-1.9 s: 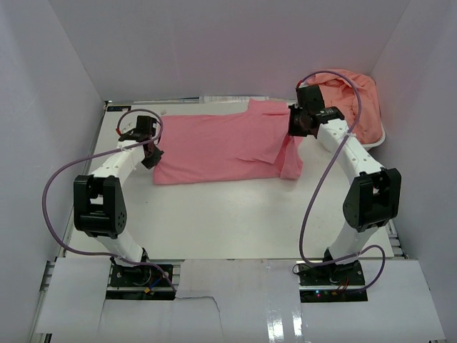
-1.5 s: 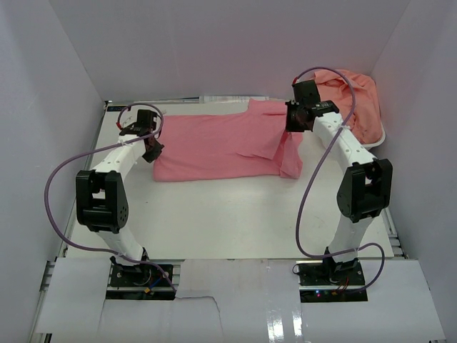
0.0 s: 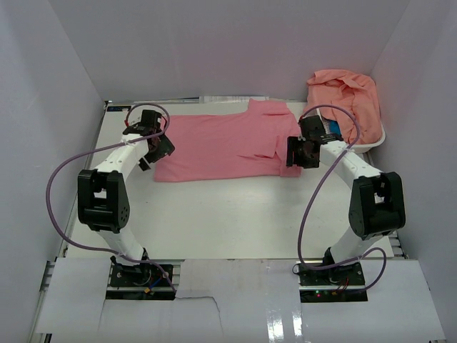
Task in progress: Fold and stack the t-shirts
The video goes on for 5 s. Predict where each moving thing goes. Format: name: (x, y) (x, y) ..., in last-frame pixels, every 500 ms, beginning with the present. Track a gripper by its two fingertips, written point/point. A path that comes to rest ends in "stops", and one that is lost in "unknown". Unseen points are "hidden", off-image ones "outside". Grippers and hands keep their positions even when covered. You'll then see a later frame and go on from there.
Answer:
pink t-shirt: (230, 144) (230, 144) (230, 144) (232, 144) (232, 145) (233, 145) (233, 145) (234, 145) (234, 147) (234, 155) (233, 169)
robot's left gripper: (150, 167)/(168, 155) (158, 175)/(175, 164) (158, 175)/(174, 163) (158, 174)/(173, 163) (157, 174)/(173, 163) (153, 165)/(170, 153) (153, 169)/(170, 157) (166, 173)/(183, 162) (164, 175)/(181, 165) (159, 187)/(177, 175) (150, 210)/(168, 198)
robot's right gripper: (289, 166)/(304, 167) (290, 169)/(296, 169) (298, 173)/(298, 173) (314, 168)/(314, 168) (311, 172)/(326, 170) (301, 181)/(314, 181) (304, 179)/(313, 179) (311, 180)/(311, 180) (319, 184)/(319, 184) (317, 192)/(317, 192) (314, 211)/(314, 211)

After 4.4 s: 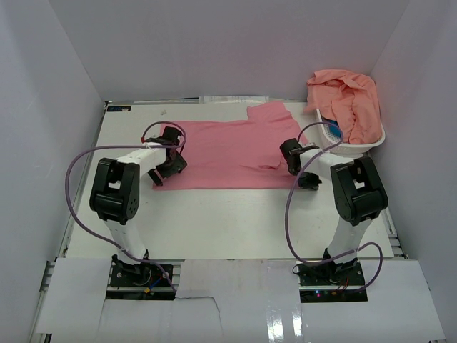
pink t-shirt: (234, 152) (233, 165) (233, 175) stops
robot's left gripper: (161, 184)/(178, 172) (152, 205)/(170, 193) (148, 210)/(167, 198) (151, 181)/(172, 169) (180, 190)/(201, 182) (180, 191)/(201, 183) (179, 191)/(200, 183) stops
robot's right gripper: (318, 188)/(318, 188) (314, 205)/(314, 205) (309, 218)/(325, 215) (288, 184)/(298, 184) (264, 188)/(273, 186) (264, 195)/(277, 193) (269, 189)/(282, 183) (267, 191)/(278, 192) (270, 192)/(280, 196) (270, 192)/(277, 195) (271, 192)/(271, 192)

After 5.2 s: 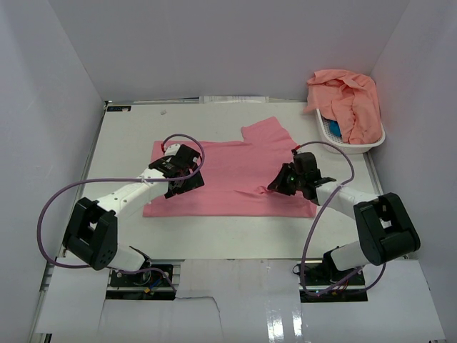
robot's left gripper: (176, 193)/(197, 185) (175, 193)/(197, 185) (174, 161)/(196, 153) (145, 134)/(163, 122) (145, 131)/(162, 120) (142, 134)/(159, 122) (145, 137)/(161, 126) (145, 137)/(161, 126) (145, 138)/(162, 127) (150, 145)/(163, 136) (157, 142)/(157, 142)
robot's right gripper: (269, 187)/(269, 187) (250, 161)/(268, 163) (263, 144)/(281, 144) (273, 114)/(285, 114) (271, 114)/(282, 114) (268, 119)/(279, 119) (271, 114)/(281, 115) (273, 118)/(276, 118) stops

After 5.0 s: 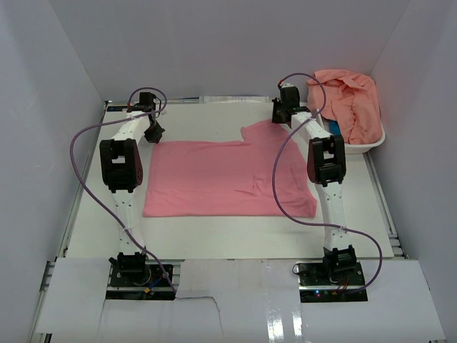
pink t-shirt: (233, 175) (233, 175) (232, 173) (231, 175) (231, 178) (230, 181) (229, 180) (230, 184) (230, 187) stops
robot's left gripper: (157, 142)/(157, 142) (157, 142)/(157, 142) (153, 134)/(153, 134) (153, 140)/(153, 140) (154, 151)/(154, 151) (153, 147)/(153, 147) (151, 144)/(151, 144) (150, 153)/(150, 153) (148, 155)/(148, 155) (150, 180)/(150, 180) (133, 170)/(150, 157)
robot's right gripper: (275, 119)/(275, 119) (275, 116)/(275, 116) (285, 107)/(285, 107) (291, 117)/(291, 117) (294, 123)/(294, 123) (299, 137)/(299, 137) (306, 138)/(306, 138) (305, 155)/(305, 155) (306, 167)/(306, 167) (303, 188)/(306, 188) (301, 169)/(313, 171)

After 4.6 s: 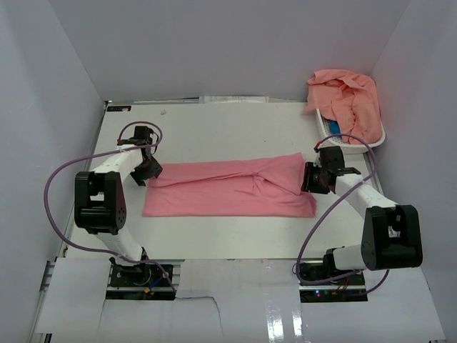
robot's left gripper: (144, 184)/(155, 177) (135, 158)/(152, 145) (187, 151)/(205, 144) (194, 152)/(212, 145) (194, 153)/(212, 146) (193, 153)/(212, 146) (193, 153)/(212, 146) (193, 153)/(212, 147) (193, 153)/(211, 147) (195, 154)/(213, 148) (239, 165)/(255, 162)
robot's right gripper: (302, 189)/(311, 190) (294, 162)/(305, 163) (271, 154)/(280, 154) (262, 160)/(271, 160) (264, 164)/(269, 164) (264, 168)/(268, 168) (265, 171)/(265, 171) (262, 184)/(262, 184) (247, 198)/(255, 196) (255, 184)/(264, 183) (262, 188)/(269, 188)

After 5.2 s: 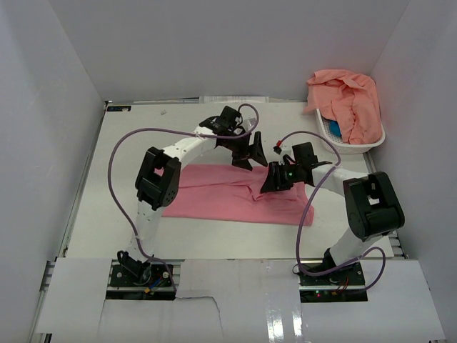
pink t-shirt: (230, 192) (229, 193) (229, 194) (229, 194) (229, 194) (229, 194) (228, 191) (224, 181) (218, 174) (234, 182) (245, 186)
robot's left gripper: (253, 169)/(267, 165) (258, 182)/(271, 175) (258, 179)/(271, 173) (254, 155)/(268, 147) (185, 161)/(206, 158) (173, 177)/(191, 176) (167, 181)/(185, 179) (171, 184)/(188, 180) (180, 206)/(197, 197) (219, 229)/(236, 221) (242, 245)/(261, 238)
robot's right gripper: (261, 190)/(267, 189) (263, 193)/(269, 192) (267, 210)/(272, 210) (271, 185)/(277, 185) (279, 193)/(287, 193) (288, 204)/(288, 204) (289, 207)/(289, 207) (280, 177)/(280, 177) (270, 138)/(270, 138) (267, 130)/(267, 130) (266, 128)/(266, 128)

